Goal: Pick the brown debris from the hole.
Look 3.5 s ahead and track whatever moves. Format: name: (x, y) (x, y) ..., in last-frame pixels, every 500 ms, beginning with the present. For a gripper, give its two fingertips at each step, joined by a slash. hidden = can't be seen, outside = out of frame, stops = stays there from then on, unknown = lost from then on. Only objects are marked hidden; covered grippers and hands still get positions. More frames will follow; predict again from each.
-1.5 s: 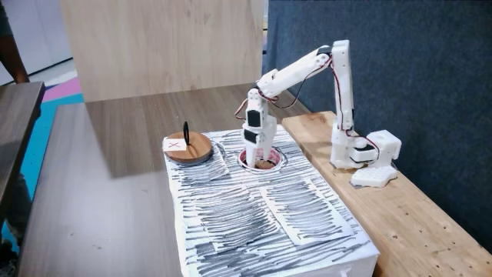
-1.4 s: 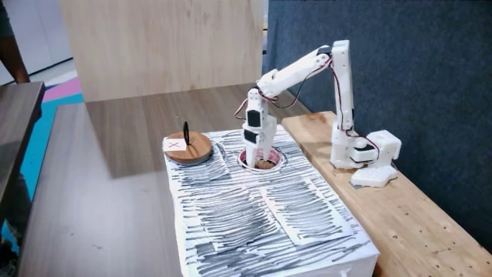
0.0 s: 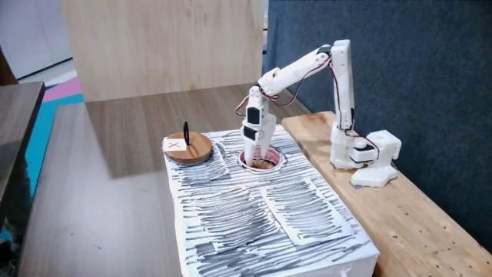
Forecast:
brown debris: (262, 165) (264, 165) (265, 165) (261, 160) (267, 150) (280, 168) (282, 182) (284, 194)
gripper: (259, 158)/(250, 163) (262, 167)/(254, 172) (262, 166)/(261, 167) (256, 159)/(255, 160) (264, 152)/(263, 153) (280, 172)/(279, 173) (287, 180)/(286, 181) (286, 181)/(285, 188)

